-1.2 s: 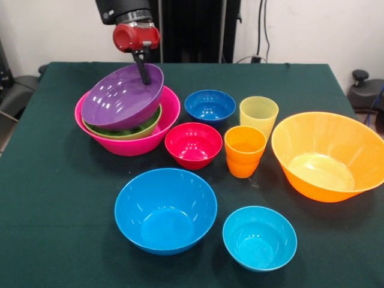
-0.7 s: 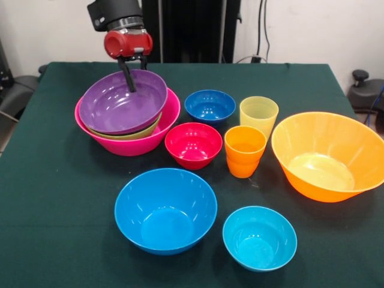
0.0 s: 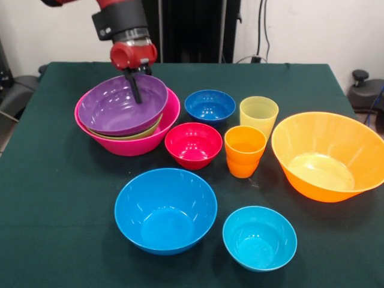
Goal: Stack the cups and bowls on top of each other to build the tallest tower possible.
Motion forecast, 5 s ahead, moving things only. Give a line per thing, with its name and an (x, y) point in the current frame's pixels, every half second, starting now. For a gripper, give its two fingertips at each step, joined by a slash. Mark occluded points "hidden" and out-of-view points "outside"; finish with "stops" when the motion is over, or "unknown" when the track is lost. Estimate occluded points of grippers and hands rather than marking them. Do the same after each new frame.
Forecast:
purple bowl: (123, 105) (122, 127) (113, 133) (100, 136) (93, 138) (82, 128) (71, 106) (76, 97) stops
green bowl: (123, 116) (123, 133) (116, 140) (104, 143) (97, 145) (89, 137) (80, 113) (85, 104) stops
large pink bowl: (127, 119) (128, 131) (120, 138) (108, 141) (101, 143) (98, 141) (80, 126) (79, 115) stops
small red bowl: (193, 145) (200, 152) stops
gripper: (155, 98)/(145, 101) (153, 124)/(147, 130) (142, 131)/(137, 137) (130, 134)/(122, 139) (125, 136)/(116, 141) (118, 120)/(106, 127) (103, 83)/(96, 87) (111, 77)/(107, 79) (115, 74)/(105, 80) (119, 74)/(105, 83) (116, 81)/(102, 89)

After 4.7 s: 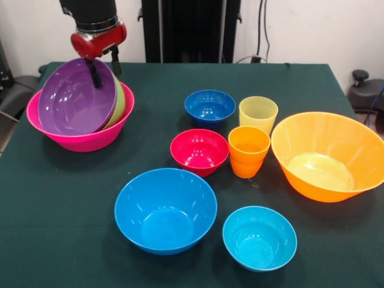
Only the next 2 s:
purple bowl: (78, 97) (75, 98) (84, 98) (69, 101) (62, 103)
green bowl: (86, 103) (83, 104) (91, 103) (78, 108) (71, 111)
gripper: (118, 76)/(104, 85) (117, 82)/(102, 89) (131, 86)/(118, 94) (122, 100)/(111, 104) (104, 109)/(93, 110)

